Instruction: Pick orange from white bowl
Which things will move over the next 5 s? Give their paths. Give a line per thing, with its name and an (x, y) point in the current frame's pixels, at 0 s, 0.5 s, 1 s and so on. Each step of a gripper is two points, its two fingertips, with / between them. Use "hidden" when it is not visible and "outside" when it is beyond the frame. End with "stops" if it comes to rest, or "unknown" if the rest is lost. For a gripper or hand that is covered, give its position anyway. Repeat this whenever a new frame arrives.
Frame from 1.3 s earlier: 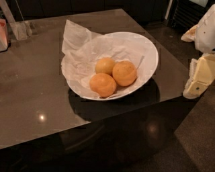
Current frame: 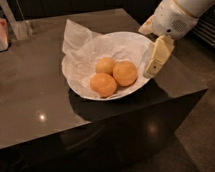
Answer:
robot gripper: (147, 76)/(140, 31) (124, 71)/(114, 31) (117, 74)/(109, 34) (118, 81)/(115, 39) (117, 82)/(115, 45) (115, 80)/(114, 51) (115, 84)/(114, 56) (117, 86)/(116, 58) (119, 87)/(116, 60) (120, 89)/(118, 62) (119, 86)/(120, 64)

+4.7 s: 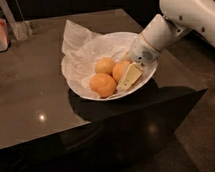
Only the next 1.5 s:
robot gripper: (120, 89)/(119, 63) (119, 86)/(120, 64) (120, 84)/(121, 62) (120, 81)/(121, 60)

